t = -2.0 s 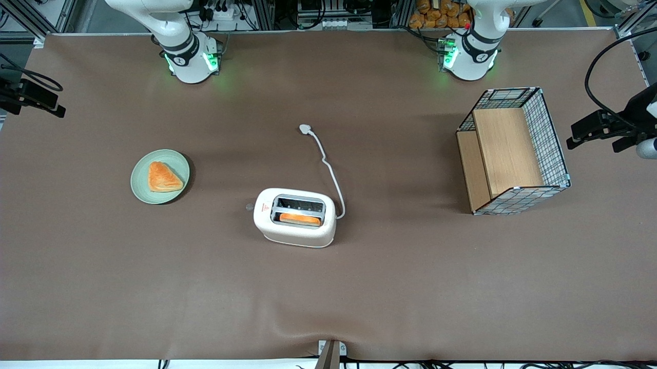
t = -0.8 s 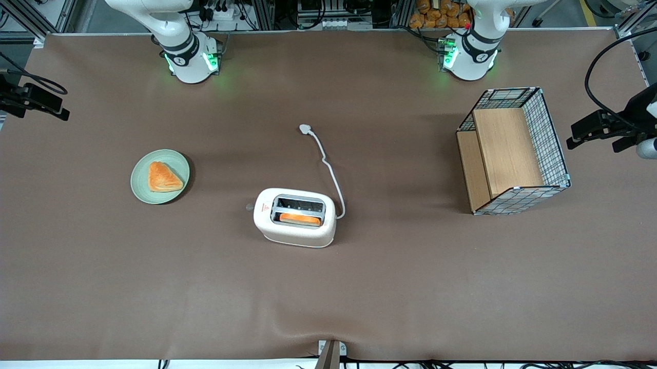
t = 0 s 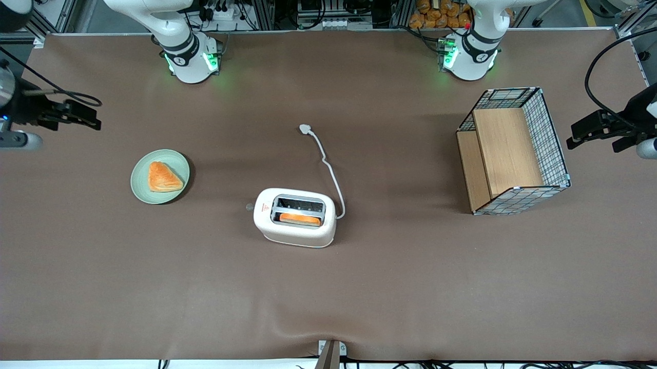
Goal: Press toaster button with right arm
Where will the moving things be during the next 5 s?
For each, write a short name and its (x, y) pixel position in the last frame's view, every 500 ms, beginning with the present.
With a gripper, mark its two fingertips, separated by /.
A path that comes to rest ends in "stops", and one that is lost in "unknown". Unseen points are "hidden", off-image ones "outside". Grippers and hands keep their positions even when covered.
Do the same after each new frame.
gripper: (60, 127)/(99, 127) (122, 153)/(151, 150) (191, 184)/(207, 181) (221, 193)/(222, 193) (232, 202)/(232, 202) (245, 195)/(246, 195) (248, 203)/(249, 202) (250, 204)/(250, 204) (252, 205)/(252, 205) stops

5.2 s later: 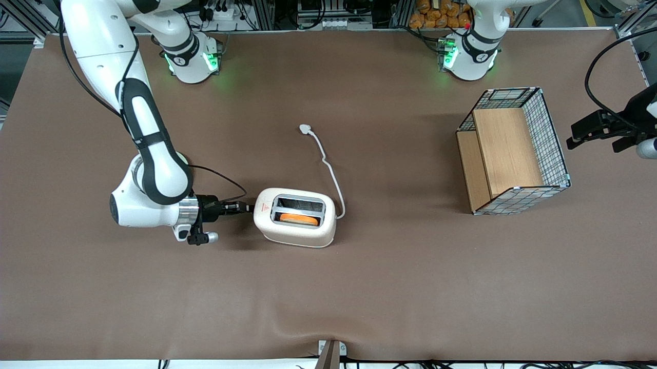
gripper: (255, 208)/(256, 208) (256, 209)/(256, 209) (255, 209)/(255, 209) (256, 209)/(256, 209) (254, 209)/(255, 209) (230, 209)/(235, 208) (193, 206)/(207, 201) (150, 199)/(174, 189) (74, 182)/(107, 174) (41, 165)/(78, 165) (34, 152)/(73, 153)

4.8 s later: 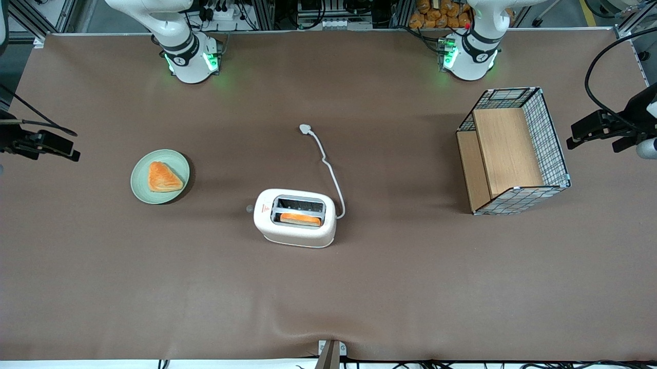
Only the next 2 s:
gripper: (40, 156)/(77, 158) (33, 150)/(72, 151) (31, 145)/(70, 146) (19, 130)/(60, 132) (19, 129)/(60, 131)

